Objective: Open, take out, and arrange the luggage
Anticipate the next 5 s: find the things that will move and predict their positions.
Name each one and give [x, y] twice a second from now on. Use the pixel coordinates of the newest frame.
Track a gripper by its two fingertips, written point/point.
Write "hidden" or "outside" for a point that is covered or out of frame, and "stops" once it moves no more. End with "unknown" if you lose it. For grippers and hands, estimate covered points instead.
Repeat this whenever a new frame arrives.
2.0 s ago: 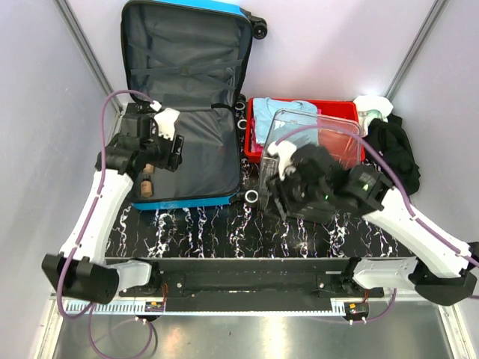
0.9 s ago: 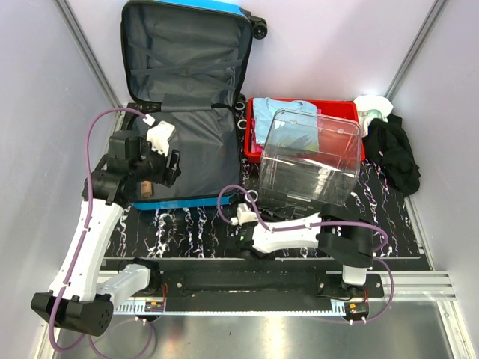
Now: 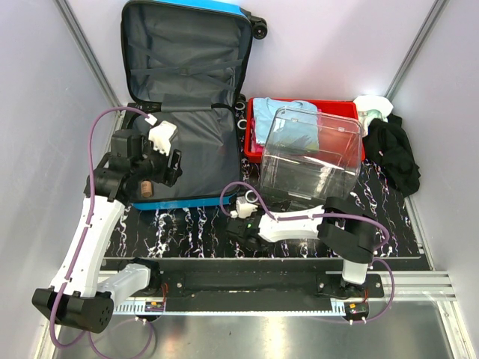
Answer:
clear plastic drawer: [302, 197] [301, 200] [296, 213] [294, 220] stops
robot's left gripper: [164, 164]/[181, 172] [164, 164]/[181, 172] [163, 164]/[180, 172] [163, 164]/[180, 172] [163, 164]/[180, 172] [159, 162]/[178, 172] [142, 149]/[159, 155] [131, 169]/[146, 172] [144, 168]/[156, 170] [145, 166]/[153, 166] [143, 168]/[156, 170]
robot's right gripper: [291, 205]/[291, 203] [286, 214]/[286, 214] [273, 235]/[273, 235] [283, 232]/[283, 232] [284, 238]/[284, 235] [261, 252]/[265, 231] [242, 217]/[258, 197] [239, 203]/[254, 184] [242, 199]/[256, 180] stops

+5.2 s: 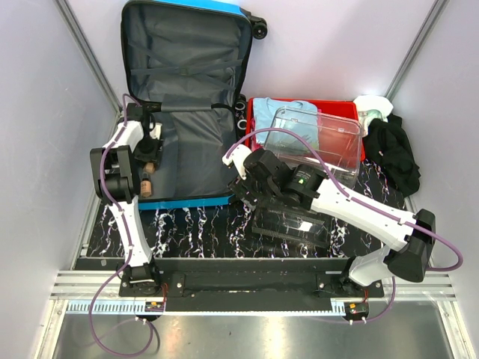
square beige foundation bottle: [150, 162] [157, 154] [209, 146] [257, 199] hidden hidden hidden [277, 213] stops
robot's left gripper: [145, 168]/[155, 170] [152, 165]/[159, 167] [199, 147]/[204, 152] [249, 192]/[248, 201] [283, 199]/[281, 207] [277, 203]/[274, 210] [276, 202]/[272, 213] [276, 190]/[273, 204] [178, 137]/[190, 148] [147, 155]/[159, 159] [138, 153]/[148, 156]
robot's right gripper: [242, 198]/[257, 178] [243, 196]/[259, 177] [251, 162]/[273, 147] [272, 127]/[300, 116] [288, 131]/[318, 123] [285, 138]/[314, 130] [285, 140]/[314, 131] [284, 133]/[313, 126] [281, 133]/[311, 124] [273, 135]/[301, 124] [275, 135]/[302, 123]

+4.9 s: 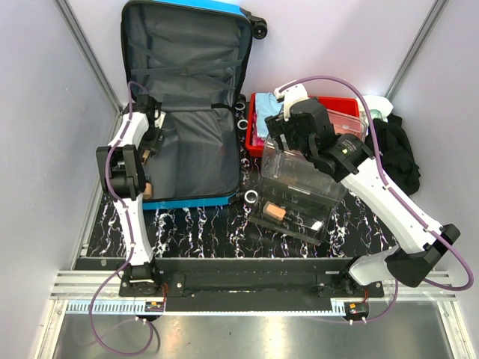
slim cream cosmetic tube: [147, 151] [152, 147] [163, 138] [192, 144] [242, 174] hidden [281, 224] [279, 224] [277, 224] stops
robot's left gripper: [138, 153]/[150, 156] [148, 157]/[154, 159] [158, 158]/[158, 158] [190, 142]/[190, 142] [256, 201]/[256, 201] [284, 202]/[284, 202] [277, 214]/[277, 214] [275, 208]/[270, 219] [258, 167]/[260, 181] [180, 133]/[192, 140] [152, 123]/[168, 125]
robot's right gripper: [275, 135]/[302, 123] [274, 135]/[302, 123] [274, 135]/[302, 122] [283, 129]/[313, 119] [299, 124]/[330, 119] [302, 131]/[333, 127] [303, 134]/[334, 130] [304, 136]/[334, 132] [297, 131]/[327, 128] [297, 132]/[326, 129] [299, 139]/[329, 134]

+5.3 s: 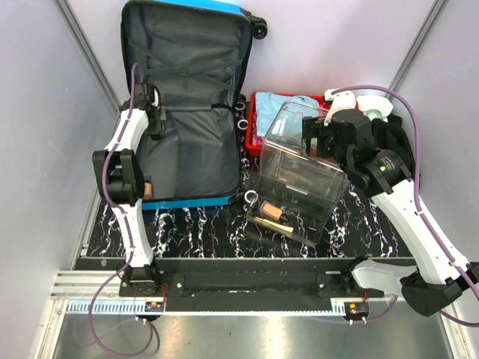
small round black jar: [155, 134] [155, 134] [156, 136] [158, 141] [160, 145] [185, 157] [228, 175] hidden hidden hidden hidden
robot's left gripper: [144, 136]/[159, 135] [144, 132]/[160, 133] [144, 139]/[158, 139] [152, 132]/[163, 133] [154, 134]/[163, 135] [162, 146]/[171, 148] [224, 162]/[228, 172] [276, 209]/[273, 222] [303, 202]/[301, 214] [306, 212]/[304, 224] [309, 203]/[307, 222]

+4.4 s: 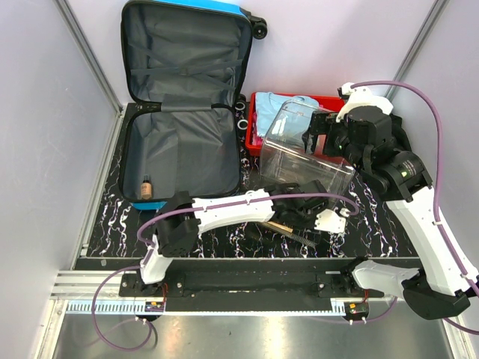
clear plastic drawer: [288, 217] [288, 217] [288, 217] [288, 217] [288, 217] [288, 217] [288, 217] [288, 217] [289, 214] [293, 207] [299, 193]
square beige foundation bottle: hidden [274, 212] hidden [274, 212] [274, 212] [274, 212] [274, 212] hidden hidden hidden [285, 186]
robot's left gripper: [306, 211]/[304, 223] [311, 205]/[309, 222] [292, 201]/[290, 221] [206, 163]/[213, 174] [153, 183]/[158, 186] [153, 185]/[157, 188] [151, 156]/[157, 159] [148, 158]/[156, 161] [146, 155]/[154, 157] stops
robot's right gripper: [301, 135]/[331, 133] [301, 135]/[331, 133] [301, 135]/[331, 133] [292, 137]/[321, 133] [287, 137]/[315, 129] [286, 137]/[315, 129] [267, 153]/[293, 137] [248, 228]/[250, 221] [265, 240]/[265, 240] [275, 220]/[275, 220] [279, 203]/[279, 203]

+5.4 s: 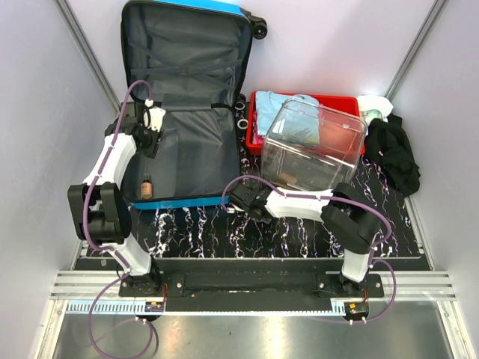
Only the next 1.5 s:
robot's left gripper: [145, 153]/[153, 156] [144, 152]/[154, 155] [132, 162]/[157, 170] [129, 180]/[156, 187]
robot's right gripper: [281, 199]/[281, 199] [255, 206]/[257, 186] [236, 141]/[259, 119] [380, 94]/[418, 104]

